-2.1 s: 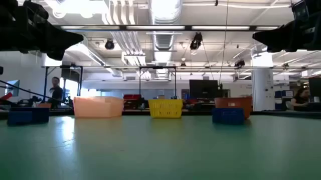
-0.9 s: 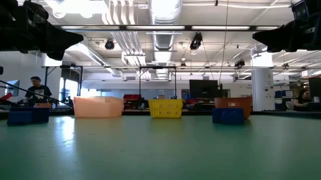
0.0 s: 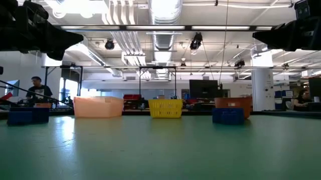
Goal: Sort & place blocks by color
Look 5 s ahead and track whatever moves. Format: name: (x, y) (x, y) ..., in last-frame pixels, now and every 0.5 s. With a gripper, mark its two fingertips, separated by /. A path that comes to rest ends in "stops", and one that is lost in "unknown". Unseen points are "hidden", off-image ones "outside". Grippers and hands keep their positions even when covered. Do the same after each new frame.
robot's left gripper: (84, 45)/(84, 44) (84, 44)/(84, 44) (84, 30)/(84, 29) outside outside (116, 24)/(116, 24) (121, 44)/(121, 44) (116, 27)/(116, 27) (114, 24)/(115, 23) (115, 27)/(115, 26) (116, 29)/(116, 29)
robot's right gripper: (252, 45)/(251, 45) (251, 25)/(250, 27) (251, 9)/(250, 12) outside outside outside/(231, 1) (214, 26)/(215, 28) (223, 60)/(223, 60) (216, 83)/(216, 83) (217, 95)/(217, 95) (218, 109)/(219, 109)

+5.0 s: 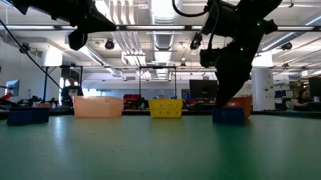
long blue block: (227, 116) (227, 116) (210, 99) (185, 82) (175, 98) (166, 113) stops
robot's left gripper: (116, 29)/(116, 29) (116, 30)/(116, 29) (116, 30)/(116, 29) (116, 29)/(116, 29) (116, 29)/(116, 29) (109, 44)/(109, 43) (68, 75)/(68, 75) (34, 77)/(34, 77) outside outside outside
robot's right gripper: (218, 108)/(219, 108) (220, 115)/(221, 114) (218, 111)/(218, 112) (173, 73)/(176, 74) (162, 95)/(166, 96) (161, 90)/(167, 92) (163, 68)/(168, 71) (165, 58)/(170, 62) stops

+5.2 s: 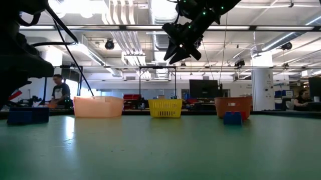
red block: (239, 116) (239, 116) (239, 116) (239, 116) (239, 116) (239, 116) (239, 116) (239, 116) (239, 116) (239, 116) (232, 111)
orange block: hidden hidden (51, 69) (81, 78) (98, 95) hidden hidden hidden hidden hidden hidden
robot's left gripper: outside outside (62, 69)/(71, 65) (107, 56)/(112, 52) (97, 90)/(103, 90) (96, 97)/(102, 96) (96, 95)/(105, 94) (106, 67)/(113, 63) (112, 54)/(118, 48) (113, 57)/(119, 51) (112, 58)/(119, 52)
robot's right gripper: (166, 60)/(171, 63) (166, 60)/(171, 63) (168, 56)/(172, 59) (177, 32)/(181, 35) (177, 31)/(180, 35) (177, 37)/(181, 41) (177, 36)/(181, 40) (208, 39)/(214, 44) (237, 70)/(250, 72) (233, 102)/(253, 104) (230, 120)/(248, 120)

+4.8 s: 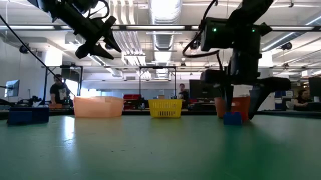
red block: (239, 116) (223, 104) (211, 91) (221, 83) (234, 95) hidden hidden hidden hidden hidden hidden
robot's left gripper: (113, 58)/(119, 52) (112, 58)/(119, 52) (112, 59)/(119, 53) (112, 59)/(119, 53) (112, 59)/(119, 53) (114, 60)/(120, 52) (118, 52)/(124, 42) (98, 54)/(109, 40) (2, 79)/(29, 73) outside outside
robot's right gripper: (229, 116)/(249, 118) (228, 119)/(238, 118) (197, 87)/(205, 89) (221, 86)/(228, 86) (228, 98)/(239, 96) (222, 84)/(235, 84) (213, 54)/(225, 58) (214, 51)/(224, 55) stops

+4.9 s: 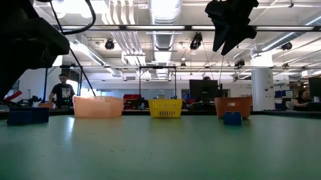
orange block: hidden hidden hidden hidden (26, 85) (90, 80) (89, 89) hidden hidden hidden hidden
robot's left gripper: outside outside outside outside (48, 81)/(57, 77) (91, 80)/(97, 79) (89, 89)/(97, 88) (90, 84)/(100, 83) (99, 56)/(108, 51) (102, 45)/(110, 39) (103, 48)/(111, 42)
robot's right gripper: (216, 51)/(223, 54) (216, 51)/(223, 54) (216, 51)/(223, 54) (215, 51)/(223, 54) (214, 47)/(223, 52) (213, 40)/(223, 46) (210, 39)/(221, 46) (211, 37)/(224, 45) (213, 36)/(229, 44) (213, 74)/(233, 78) (221, 104)/(250, 103)

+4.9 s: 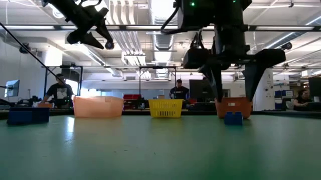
small blue block: (233, 118) (233, 118) (234, 118) (231, 110) (215, 85) (197, 70) (186, 78) (183, 90) hidden hidden hidden
robot's left gripper: (103, 47)/(111, 42) (102, 48)/(111, 43) (102, 48)/(111, 43) (102, 48)/(111, 42) (104, 47)/(112, 40) (113, 35)/(120, 24) (121, 22)/(126, 9) (123, 16)/(127, 2) (123, 19)/(128, 5) (96, 51)/(107, 40) (87, 73)/(100, 65)
robot's right gripper: (222, 101)/(249, 100) (220, 116)/(247, 114) (222, 121)/(240, 120) (224, 119)/(236, 118) (206, 83)/(216, 85) (191, 68)/(198, 71) (182, 80)/(188, 81) (181, 91)/(187, 92) (172, 87)/(179, 89) (169, 71)/(177, 77) (191, 30)/(200, 44)

